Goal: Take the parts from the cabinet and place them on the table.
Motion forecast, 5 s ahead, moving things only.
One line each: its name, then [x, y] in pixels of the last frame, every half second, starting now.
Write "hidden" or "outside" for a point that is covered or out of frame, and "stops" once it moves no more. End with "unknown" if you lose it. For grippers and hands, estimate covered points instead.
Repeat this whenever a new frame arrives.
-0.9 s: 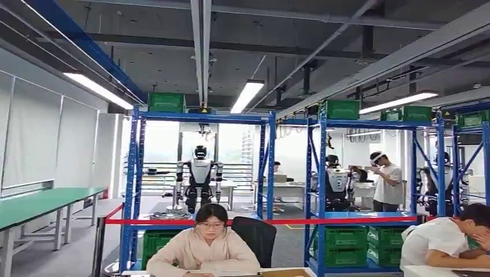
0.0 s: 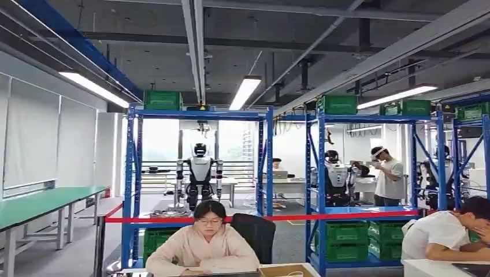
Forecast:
clear plastic bag with yellow item: hidden hidden hidden hidden hidden [255, 17] [262, 27] [264, 27] [268, 25] [287, 21] [286, 17]

